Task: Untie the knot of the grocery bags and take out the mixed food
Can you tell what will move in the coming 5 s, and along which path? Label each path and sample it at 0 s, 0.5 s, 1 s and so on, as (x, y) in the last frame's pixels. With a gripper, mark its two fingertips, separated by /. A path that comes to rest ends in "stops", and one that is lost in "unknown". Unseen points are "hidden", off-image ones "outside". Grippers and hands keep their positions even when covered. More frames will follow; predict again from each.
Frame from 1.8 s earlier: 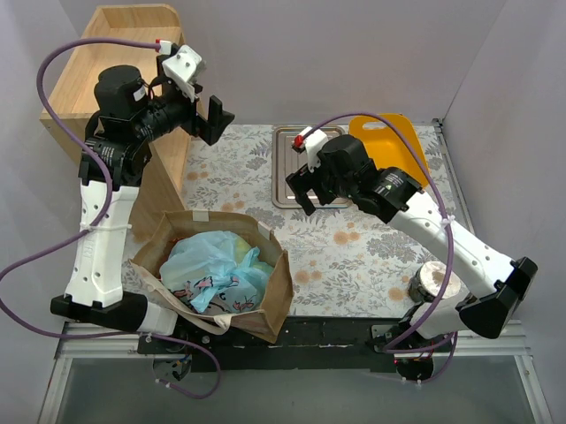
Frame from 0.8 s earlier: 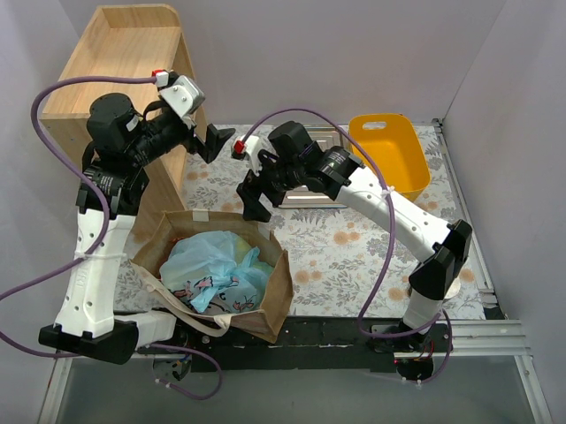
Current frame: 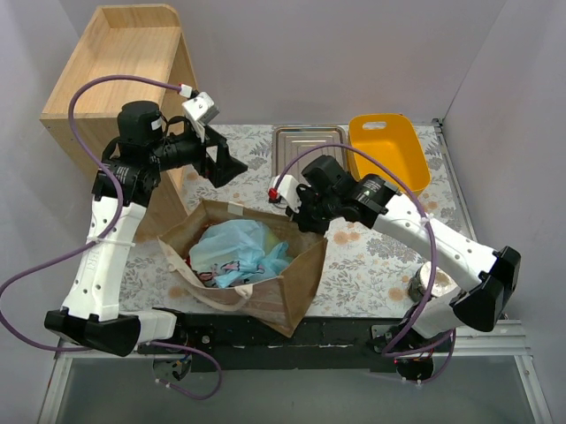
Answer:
brown burlap tote bag: (248, 265) (256, 240) (256, 239) (256, 238) stops
light blue plastic bag: (239, 256) (260, 245) (260, 243) (261, 243) (262, 244) (267, 210) (331, 150) (374, 147) (366, 218) (355, 227) (352, 226)
robot's left gripper: (227, 141)/(249, 166) (235, 178)/(251, 200) (230, 184)/(249, 203) (227, 178)/(249, 193) (227, 175)/(250, 189) (219, 168)/(245, 177) (220, 164)/(246, 172) (226, 163)/(250, 171) (228, 162)/(251, 171) (227, 160)/(251, 170) (252, 160)/(269, 177)
robot's right gripper: (301, 226)/(301, 226) (291, 187)/(291, 187) (274, 177)/(287, 149) (265, 239)/(266, 209) (267, 233)/(267, 233) (286, 175)/(286, 175) (342, 80)/(342, 80) (403, 79)/(403, 79) (381, 192)/(381, 192) (348, 189)/(354, 183) (364, 201)/(388, 181)

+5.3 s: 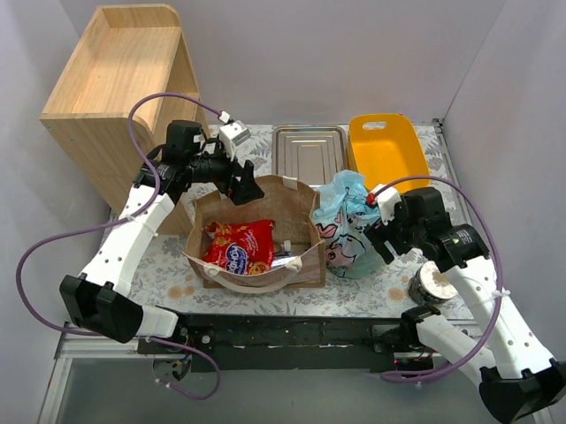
light blue plastic bag: (350, 226) (350, 226) (358, 240) (367, 254) (367, 254) (366, 254) (360, 239) (352, 219) (354, 217) (357, 218) (359, 226)
robot's left gripper: (247, 174)/(265, 194) (266, 165)/(281, 192) (245, 193)/(262, 219) (294, 133)/(308, 166) (345, 186)/(355, 212) (351, 199)/(353, 203) (311, 186)/(312, 187) (295, 170)/(306, 186) (348, 170)/(355, 193) (340, 194)/(340, 195) (327, 191)/(327, 192)
robot's right gripper: (376, 248)/(397, 228) (373, 243)/(393, 228) (367, 239)/(367, 239) (372, 230)/(383, 219) (382, 233)/(397, 223) (386, 246)/(389, 243) (391, 220)/(391, 220) (392, 238)/(404, 224) (377, 196)/(392, 185) (400, 197)/(400, 197) (375, 201)/(402, 185)

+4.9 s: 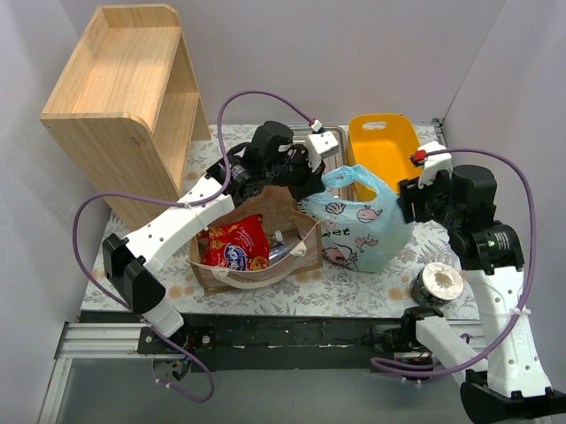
light blue plastic bag: (358, 222) (362, 235) (364, 228) (366, 219) (367, 217) (374, 221) (374, 218) (371, 213) (370, 215) (370, 217) (364, 218)
celery stalk: hidden hidden hidden hidden hidden hidden hidden hidden (378, 205) (373, 210) (363, 219)
robot's left gripper: (324, 188)/(325, 189) (328, 192)/(328, 193) (326, 178)/(326, 179) (318, 186)/(327, 196) (366, 136)/(379, 161) (357, 217)/(364, 237) (354, 203)/(354, 204) (346, 172)/(347, 173) (348, 177)/(348, 178) (357, 175)/(357, 175) (358, 177)/(359, 177)
robot's right gripper: (397, 200)/(418, 191) (355, 199)/(377, 186) (407, 164)/(407, 164) (430, 193)/(430, 193) (441, 187)/(441, 187) (444, 176)/(444, 176) (451, 178)/(451, 178) (446, 178)/(468, 171) (402, 177)/(404, 176) (384, 206)/(384, 206) (349, 229)/(349, 229)

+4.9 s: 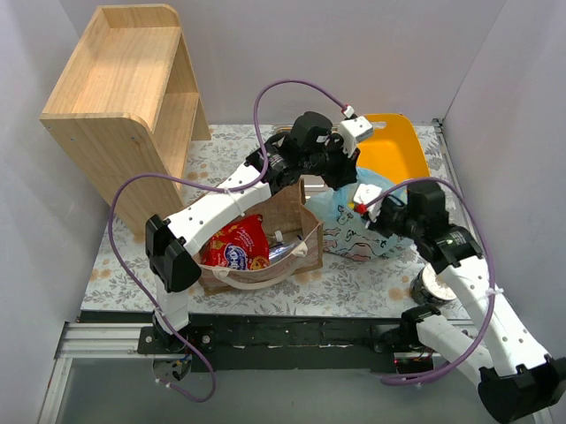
brown burlap tote bag: (256, 235) (256, 235) (256, 235) (256, 235) (256, 235) (256, 235) (256, 235) (256, 235) (256, 236) (256, 244) (256, 251)
light blue plastic bag: (364, 217) (363, 220) (363, 223) (363, 224) (361, 220) (361, 217) (362, 218) (371, 220) (371, 229) (369, 237) (369, 242)
celery stalk: (365, 216) (361, 224) (361, 226) (362, 225) (363, 223) (363, 223) (363, 224) (367, 225) (373, 221) (375, 229) (372, 240)
robot's left gripper: (358, 178)/(358, 179) (358, 175)/(359, 176) (345, 179)/(345, 180) (347, 177)/(348, 178) (345, 173)/(346, 174) (343, 171)/(344, 172) (346, 177)/(347, 178) (340, 178)/(346, 185) (327, 181)/(339, 198) (321, 213)/(322, 214) (312, 233)/(313, 238)
robot's right gripper: (361, 213)/(361, 213) (341, 276)/(341, 276) (355, 274)/(355, 274) (386, 250)/(386, 250) (377, 243)/(382, 231) (364, 237)/(366, 213) (363, 235)/(360, 213) (375, 227)/(375, 227) (383, 232)/(383, 232) (394, 227)/(394, 227) (400, 253)/(400, 253)

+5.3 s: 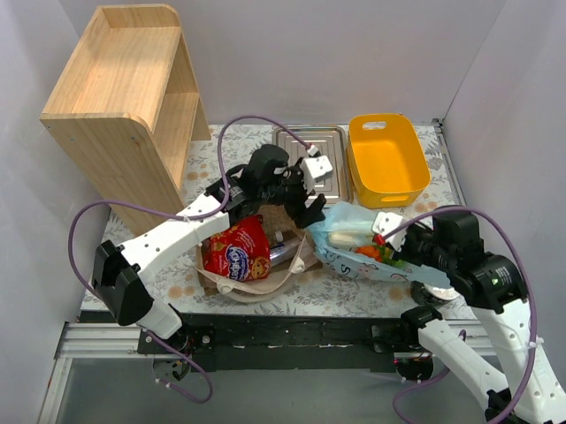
brown burlap tote bag: (256, 248) (254, 237) stops
light blue plastic bag: (373, 245) (374, 236) (381, 234) stops
celery stalk: (371, 239) (367, 197) (339, 138) (283, 97) (272, 110) (282, 129) (280, 140) (284, 149) (288, 154) (288, 158) (288, 160)
robot's left gripper: (315, 194)/(325, 216) (302, 115)/(327, 142) (227, 63)/(267, 77) (192, 67)/(238, 81) (205, 89)/(246, 103) (205, 98)/(243, 108) (215, 116)/(251, 126) (215, 113)/(250, 125) (214, 112)/(248, 126) (214, 116)/(247, 131) (241, 115)/(271, 133)
robot's right gripper: (392, 238)/(392, 238) (385, 220)/(385, 220) (357, 126)/(357, 126) (293, 100)/(293, 100) (277, 114)/(277, 114) (286, 123)/(286, 123) (277, 135)/(277, 135) (282, 146)/(282, 146) (290, 151)/(290, 151) (282, 156)/(291, 162) (302, 91)/(323, 100)

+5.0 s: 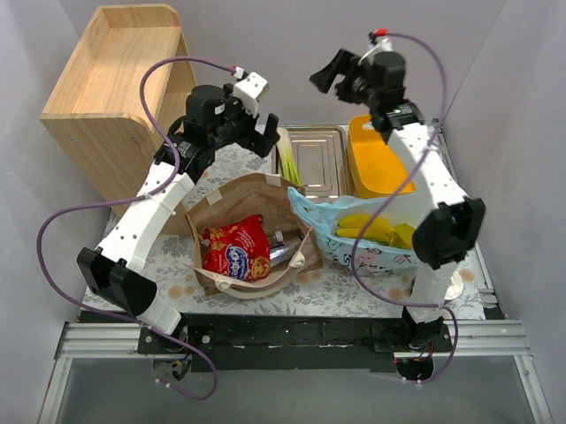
light blue plastic bag: (378, 234) (378, 234) (378, 234) (377, 241) (378, 251) (377, 251) (375, 249) (378, 242) (382, 240) stops
robot's left gripper: (254, 117)/(281, 137) (340, 164)/(349, 197) (358, 185)/(363, 209) (367, 194)/(367, 195) (384, 198)/(384, 200) (369, 209)/(369, 210) (364, 203)/(365, 206) (363, 200)/(365, 204) (363, 200)/(365, 205) (361, 192)/(366, 201) (356, 186)/(363, 199)
robot's right gripper: (314, 78)/(336, 85) (387, 142)/(410, 129) (378, 221)/(382, 213) (361, 260)/(361, 260) (365, 295)/(365, 295) (362, 260)/(363, 251) (367, 242)/(375, 229) (381, 261)/(390, 249) (384, 255)/(388, 249) (385, 235)/(385, 235) (379, 254)/(389, 239)

